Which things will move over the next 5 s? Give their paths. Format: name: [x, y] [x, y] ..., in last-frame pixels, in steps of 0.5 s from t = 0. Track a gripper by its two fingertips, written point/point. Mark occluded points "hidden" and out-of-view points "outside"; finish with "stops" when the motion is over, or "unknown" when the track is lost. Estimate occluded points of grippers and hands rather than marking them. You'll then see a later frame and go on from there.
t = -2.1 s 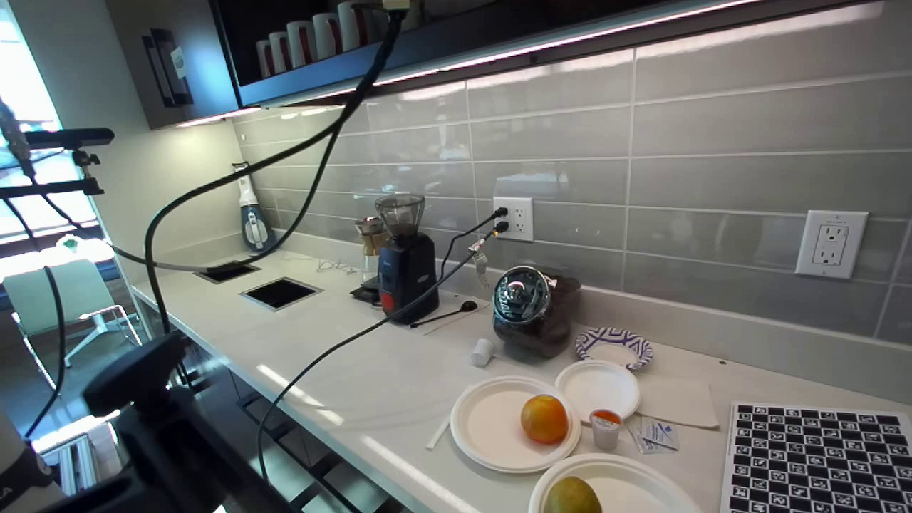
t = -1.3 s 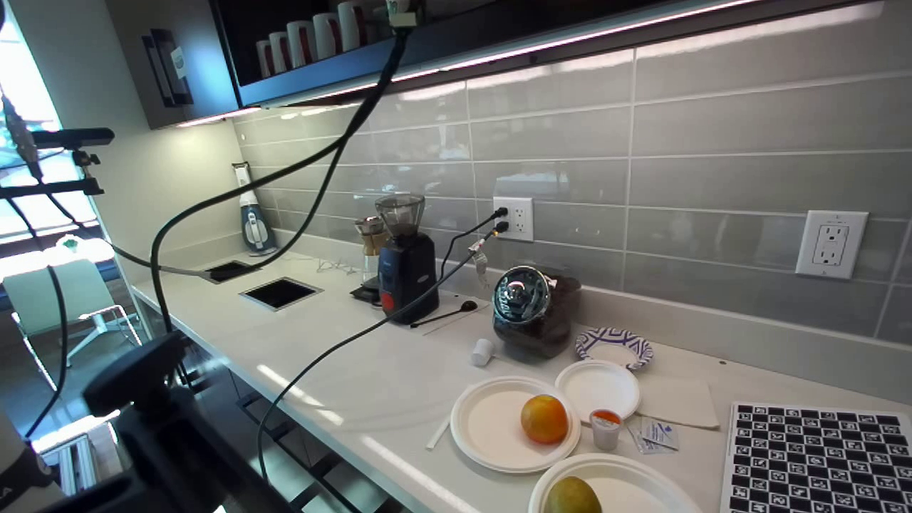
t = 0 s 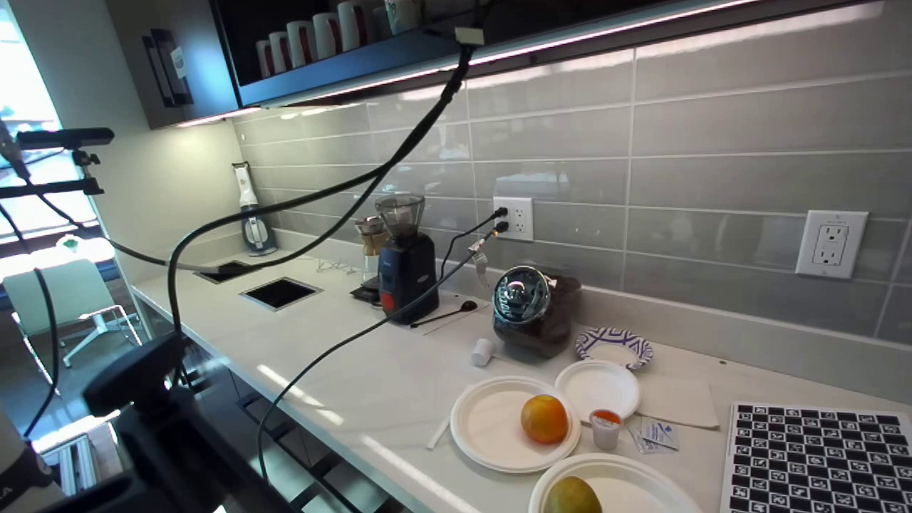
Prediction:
gripper: outside outside [419, 11]/[373, 25] [417, 16]/[372, 28] [418, 21]/[373, 31] [419, 19]/[375, 29] [421, 26]/[379, 34] [426, 30]/[384, 38] [423, 36]/[395, 41] [425, 30]/[398, 37] outside/[401, 12]

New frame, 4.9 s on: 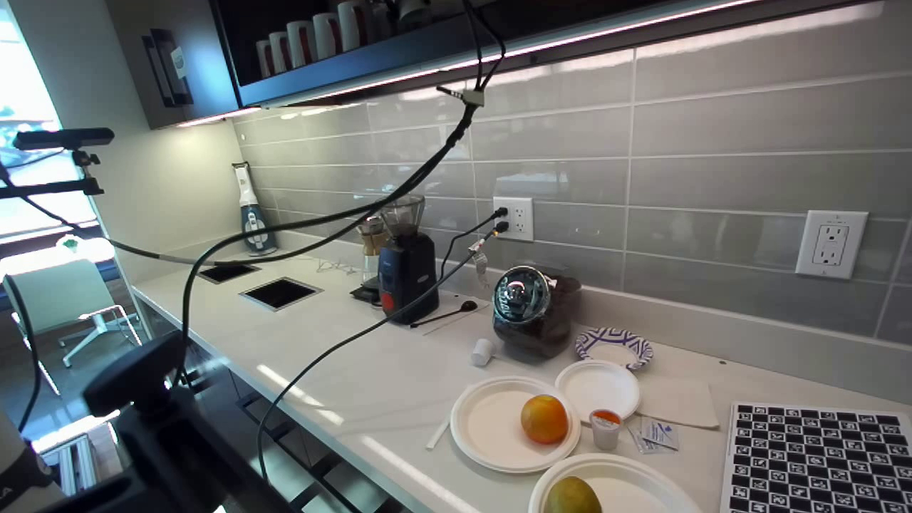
gripper: [428, 1]/[400, 15] outside outside outside outside outside outside outside outside outside outside

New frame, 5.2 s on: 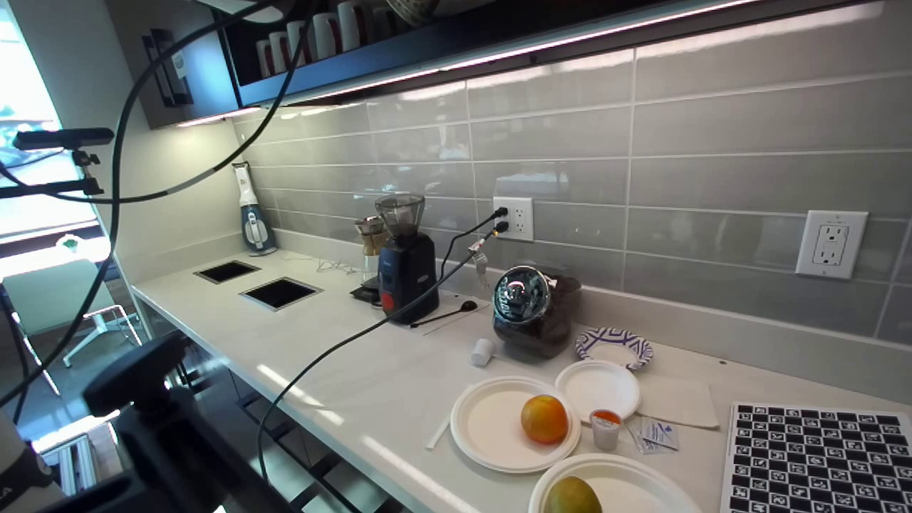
patterned mug: [413, 6] [413, 6] [413, 7] [414, 8] [417, 8] [432, 7] stops

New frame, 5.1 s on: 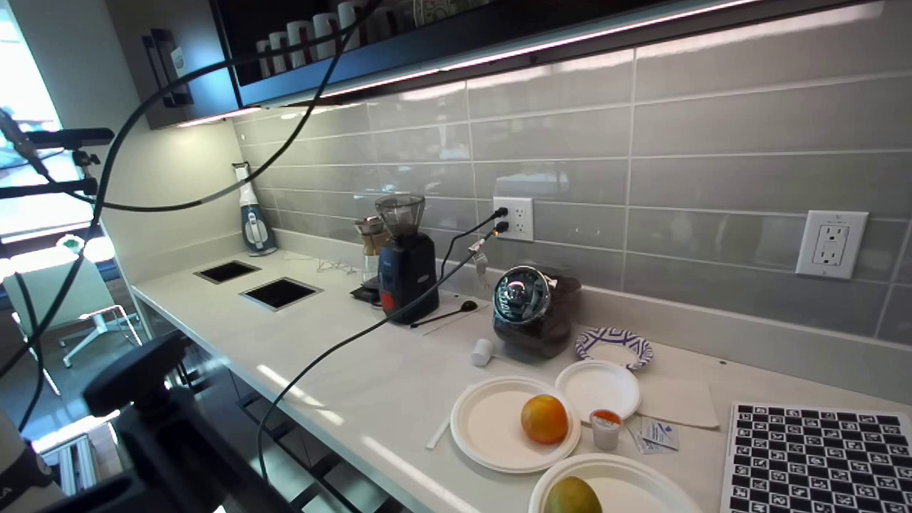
gripper: outside outside outside outside outside outside outside outside outside stops

